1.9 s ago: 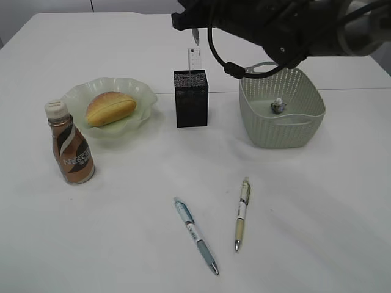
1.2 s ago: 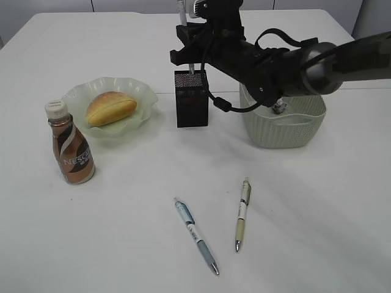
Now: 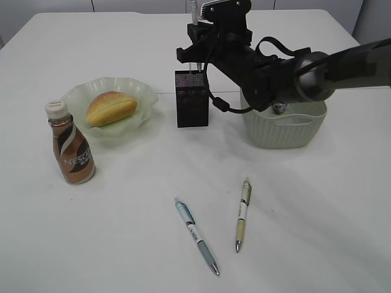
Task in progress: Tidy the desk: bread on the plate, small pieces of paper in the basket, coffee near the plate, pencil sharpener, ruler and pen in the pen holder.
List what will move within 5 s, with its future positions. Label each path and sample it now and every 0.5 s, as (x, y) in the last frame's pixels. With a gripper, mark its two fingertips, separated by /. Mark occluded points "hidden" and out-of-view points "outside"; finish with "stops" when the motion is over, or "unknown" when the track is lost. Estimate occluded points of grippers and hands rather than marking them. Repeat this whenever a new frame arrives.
white and grey pen: (197, 35) (197, 44) (194, 46) (197, 75) (199, 88) stops
robot's right gripper: (191, 31)/(198, 29) (192, 43)/(199, 42) (189, 44)/(195, 43) (188, 49)/(196, 47) (186, 55)/(201, 51) (199, 35)/(217, 33) (232, 46)/(254, 46) (245, 81)/(268, 81) (242, 119)/(271, 122) (237, 149)/(266, 152) (235, 183)/(264, 184)

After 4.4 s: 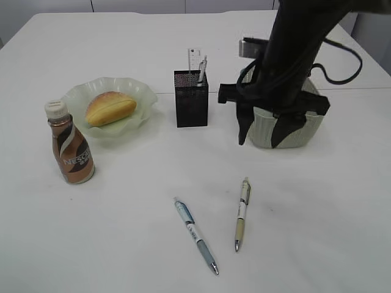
beige and white pen: (242, 214) (242, 214) (242, 214) (242, 214) (242, 214) (242, 214) (242, 214) (242, 214) (241, 214) (241, 215) (240, 202)
robot's right gripper: (242, 138)/(271, 142) (232, 175)/(261, 176) (236, 186)/(265, 186) (233, 182)/(262, 183) (231, 197)/(259, 199) (233, 214)/(260, 215) (228, 213)/(255, 215) (229, 213)/(253, 214) (234, 214)/(248, 215) (238, 214)/(243, 214) (241, 212)/(245, 211)

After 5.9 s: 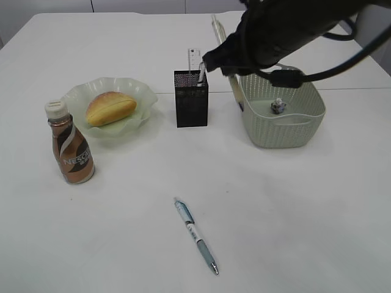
beige and white pen: (228, 63) (236, 4) (224, 1) (216, 11) (206, 34) (200, 42) (194, 62) (188, 98) stops
robot's right gripper: (226, 73)/(230, 72) (233, 4)/(238, 2) outside (212, 17)/(216, 16) (204, 40)/(208, 40) (196, 50)/(200, 50) (192, 53)/(200, 51) (189, 63)/(205, 59) (200, 46)/(217, 42) (213, 70)/(233, 66) (219, 130)/(239, 124)

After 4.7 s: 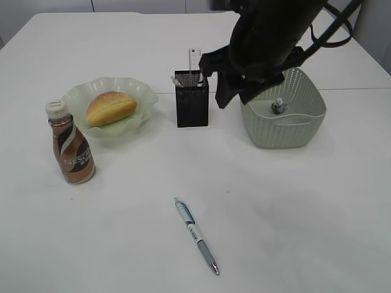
blue and white pen: (196, 236) (196, 236) (196, 236) (196, 236) (196, 236) (196, 236) (196, 236) (196, 236) (199, 235) (194, 223) (190, 156)
robot's right gripper: (219, 101)/(240, 98) (191, 142)/(213, 136) (183, 187)/(205, 178) (198, 230)/(218, 219) (191, 235)/(211, 224) (185, 228)/(204, 218) (187, 236)/(206, 226) (188, 240)/(207, 230) (195, 237)/(201, 233) (191, 228)/(196, 225) (184, 158)/(189, 156)

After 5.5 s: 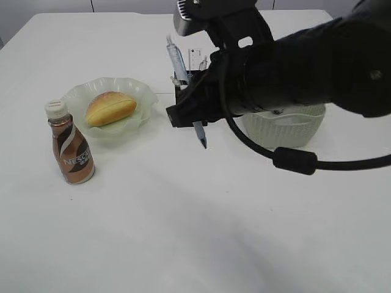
blue and white pen: (186, 92) (177, 44) (194, 30) (184, 33) (188, 44) (192, 56) (191, 69) (189, 83) (188, 89) stops
robot's right gripper: (186, 102)/(192, 100) (181, 50)/(186, 47) (195, 37)/(200, 35) (186, 40)/(191, 39) (192, 49)/(196, 48) (192, 61)/(195, 60) (189, 61)/(199, 58) (191, 59)/(206, 55) (227, 16)/(247, 14) outside outside

